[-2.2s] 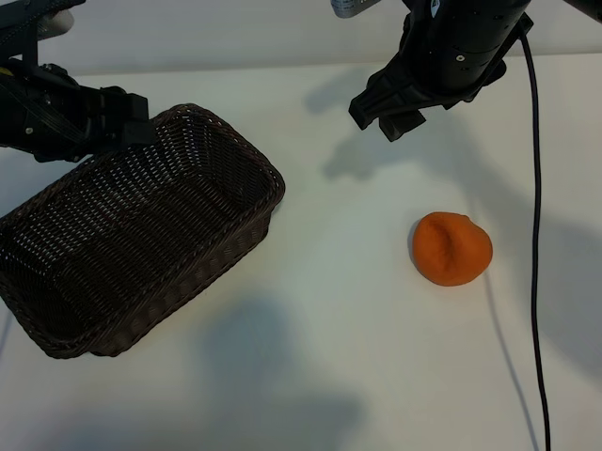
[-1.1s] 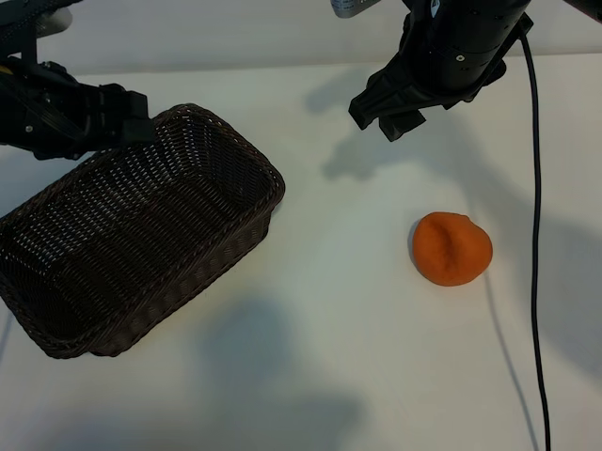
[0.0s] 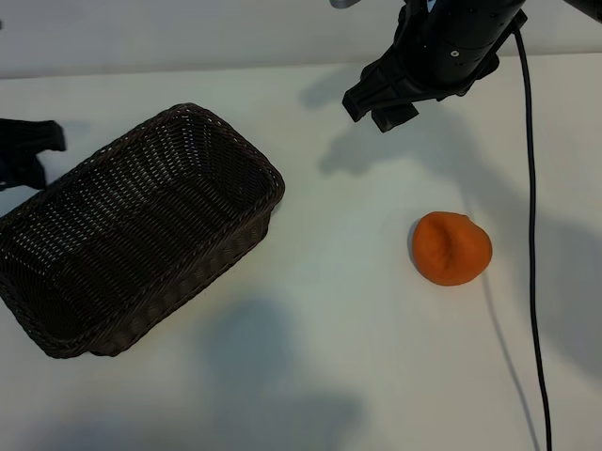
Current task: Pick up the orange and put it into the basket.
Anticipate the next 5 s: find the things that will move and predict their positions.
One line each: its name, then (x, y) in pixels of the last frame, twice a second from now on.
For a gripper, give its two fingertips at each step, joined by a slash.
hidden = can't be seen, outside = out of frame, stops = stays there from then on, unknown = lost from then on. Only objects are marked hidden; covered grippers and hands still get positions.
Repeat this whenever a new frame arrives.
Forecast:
dark brown wicker basket: (135, 230) (135, 230) (135, 230) (135, 230) (135, 230) (135, 230) (137, 229) (153, 225) (175, 236) (199, 236) (200, 235)
robot's left gripper: outside/(43, 178) outside/(29, 255) outside outside/(11, 276) outside/(22, 274) (2, 309)/(51, 282) (32, 325)/(75, 301) (59, 305)/(72, 297) (66, 297)/(78, 290) (77, 275)/(89, 271) (84, 272)/(96, 268)
robot's right gripper: (383, 122)/(429, 97) (380, 131)/(425, 106) (382, 135)/(427, 110) (385, 138)/(430, 113) (386, 139)/(431, 113) (387, 139)/(432, 114) (387, 140)/(432, 115) (385, 142)/(429, 118) (384, 144)/(428, 119) stops

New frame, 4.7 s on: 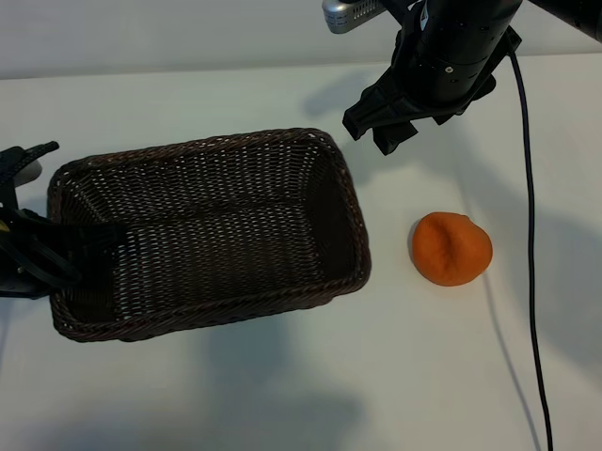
dark brown wicker basket: (208, 233) (195, 237) (205, 202) (224, 179) (238, 178) (242, 186) (243, 193) (244, 200) (248, 204) (249, 205) (252, 201)
robot's left gripper: (89, 274)/(101, 270) (75, 272)/(87, 268) (89, 211)/(100, 209) (111, 207)/(122, 205) (139, 209)/(148, 206) (139, 212)/(148, 210) (140, 215)/(150, 213) (145, 229)/(154, 226) (144, 230)/(157, 226) (131, 223)/(170, 211) (119, 188)/(157, 178)

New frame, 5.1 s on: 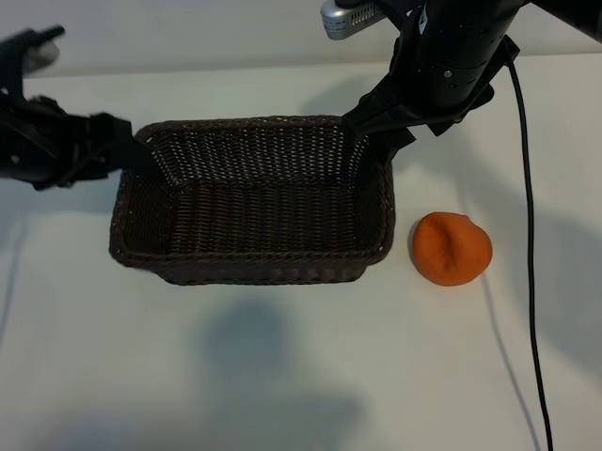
orange: (451, 248) (451, 248) (451, 248) (451, 248) (451, 248) (451, 248) (451, 248) (453, 250) (450, 252) (461, 233) (473, 210)
robot's left gripper: (110, 170)/(150, 161) (76, 156)/(120, 145) (76, 130)/(120, 118) (82, 125)/(125, 113) (81, 122)/(125, 110) (81, 122)/(124, 110) (86, 115)/(128, 102) (89, 113)/(131, 100) stops
robot's right gripper: (382, 155)/(428, 131) (383, 155)/(428, 132) (390, 150)/(432, 127) (431, 129)/(477, 108) (464, 190)/(507, 168) (456, 229)/(497, 211) (439, 236)/(479, 219) (432, 249)/(468, 234) (442, 252)/(447, 250) (443, 247)/(446, 246) (473, 203)/(477, 201)

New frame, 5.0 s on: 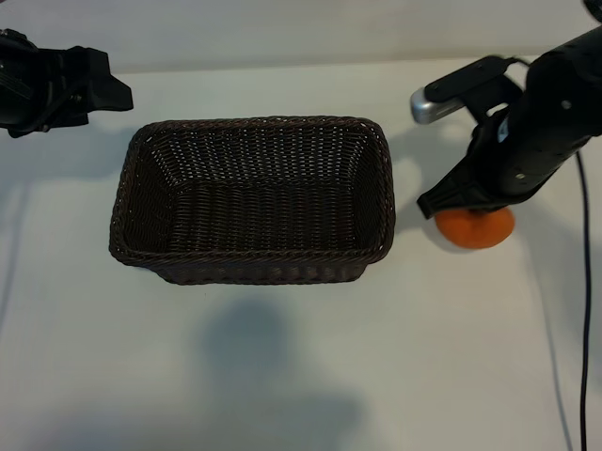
orange: (474, 212) (461, 180) (398, 155) (365, 164) (310, 189) (287, 210) (284, 217) (286, 219) (288, 222) stops
robot's right gripper: (468, 207)/(472, 205) (468, 172)/(472, 171) (402, 146)/(406, 145) (371, 158)/(375, 156) (304, 188)/(307, 186) (278, 208)/(281, 206) (278, 215)/(281, 213) (279, 220)/(283, 218) (265, 234)/(297, 210) (262, 231)/(298, 205) (275, 199)/(312, 172)

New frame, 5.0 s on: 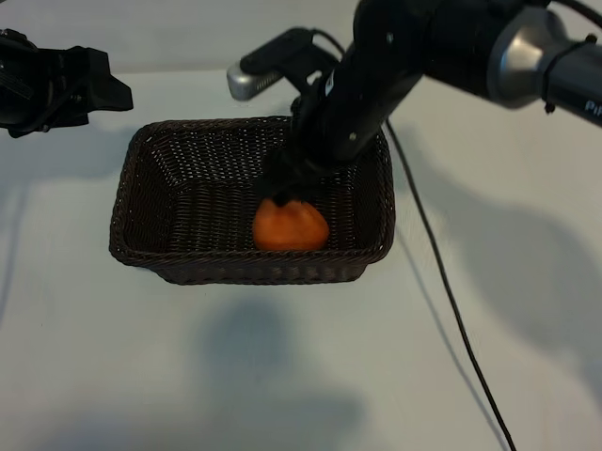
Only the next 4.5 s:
robot's left gripper: (90, 113)/(131, 100) (90, 113)/(131, 100) (90, 113)/(131, 100) (90, 113)/(131, 100) (90, 113)/(131, 100) (90, 113)/(131, 100) (114, 120)/(155, 109) stops
robot's right gripper: (275, 199)/(312, 172) (304, 133)/(344, 107) (351, 90)/(395, 65) (355, 95)/(398, 70) (355, 96)/(399, 71) (352, 101)/(395, 78) (342, 122)/(384, 100) (341, 131)/(382, 110) stops

